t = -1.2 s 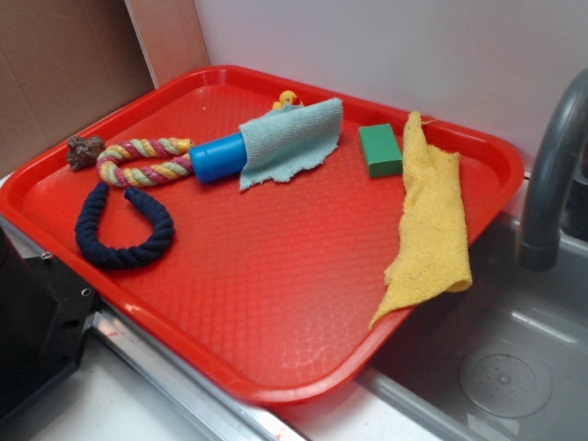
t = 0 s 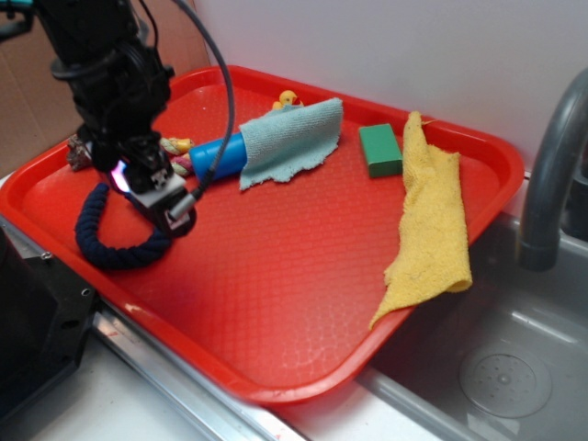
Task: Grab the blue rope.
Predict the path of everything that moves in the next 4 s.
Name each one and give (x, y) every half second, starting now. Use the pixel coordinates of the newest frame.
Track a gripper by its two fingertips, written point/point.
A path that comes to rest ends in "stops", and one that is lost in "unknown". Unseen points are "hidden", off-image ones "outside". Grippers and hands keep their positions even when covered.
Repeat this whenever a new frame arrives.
dark blue rope: (124, 230) (124, 229) (124, 230) (124, 231) (124, 231) (125, 231) (130, 232) (136, 233) (137, 235)
robot's right gripper: (146, 190)/(185, 221) (144, 250)/(176, 283) (154, 246)/(173, 267) (112, 132)/(123, 139) (87, 102)/(121, 108) (133, 186)/(195, 191) (161, 224)/(223, 234) (187, 246)/(235, 254) (173, 233)/(195, 241)

